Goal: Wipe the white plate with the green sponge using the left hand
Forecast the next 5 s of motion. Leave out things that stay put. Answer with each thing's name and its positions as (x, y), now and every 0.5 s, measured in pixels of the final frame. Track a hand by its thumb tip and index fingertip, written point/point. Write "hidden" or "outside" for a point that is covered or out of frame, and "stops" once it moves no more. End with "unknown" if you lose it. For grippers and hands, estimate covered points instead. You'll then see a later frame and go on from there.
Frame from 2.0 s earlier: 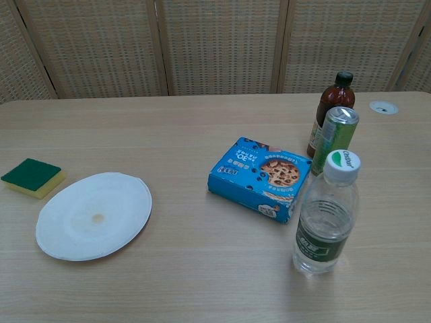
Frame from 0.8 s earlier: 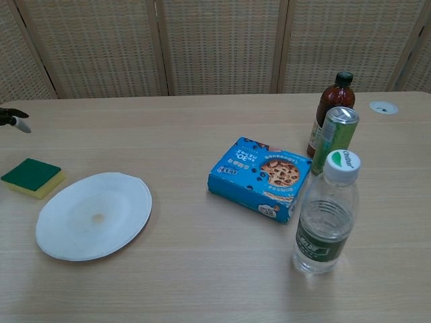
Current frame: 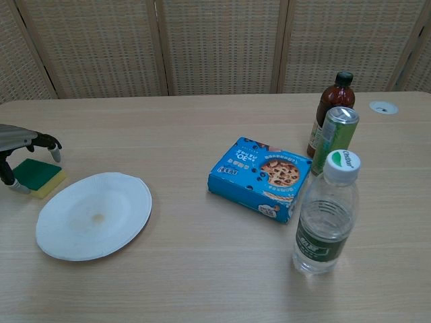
green and yellow sponge: (34, 178) (30, 180) (39, 152) (70, 172) (77, 219) (90, 217) (98, 208) (92, 197) (110, 215) (91, 205) (114, 224)
white paper plate: (94, 216) (94, 216) (94, 216) (94, 216) (94, 216) (97, 215) (106, 210) (104, 211) (100, 210) (80, 202) (102, 219)
five-fingered robot hand: (29, 192)/(59, 161) (27, 193)/(48, 166) (34, 166)/(54, 138) (58, 190)/(90, 159) (61, 239)/(101, 209) (77, 237)/(112, 209) (87, 229)/(120, 202) (81, 218)/(114, 189) (100, 235)/(132, 207) (82, 225)/(112, 198) (104, 246)/(136, 217)

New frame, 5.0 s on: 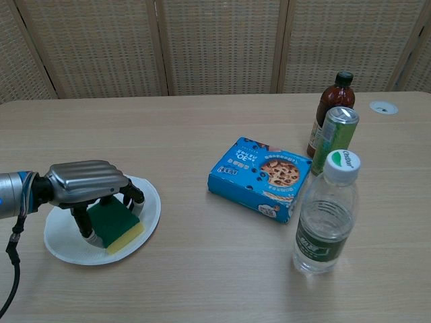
green and yellow sponge: (114, 224) (100, 192) (105, 199) (117, 200) (92, 205) (106, 198) (103, 188) (115, 206) (108, 199) (119, 205) (119, 219)
white paper plate: (102, 219) (103, 218) (106, 217) (118, 213) (90, 220) (108, 212) (102, 209) (99, 206) (88, 195) (100, 205) (95, 202)
five-fingered robot hand: (104, 246)/(136, 217) (90, 213)/(121, 184) (97, 219)/(126, 192) (110, 219)/(139, 193) (83, 225)/(114, 199) (100, 217)/(129, 192) (94, 207)/(124, 179) (108, 225)/(137, 197) (104, 217)/(129, 190) (109, 224)/(140, 195) (116, 240)/(143, 211)

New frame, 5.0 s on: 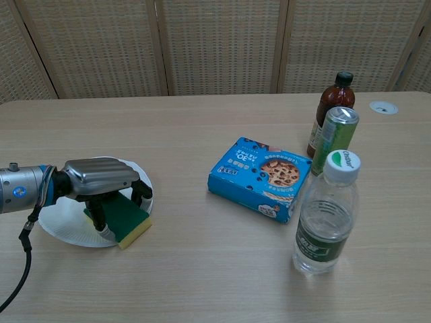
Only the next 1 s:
green and yellow sponge: (119, 219) (105, 178) (57, 160)
five-fingered robot hand: (116, 240)/(143, 211) (100, 197)/(124, 167) (57, 176)/(77, 148)

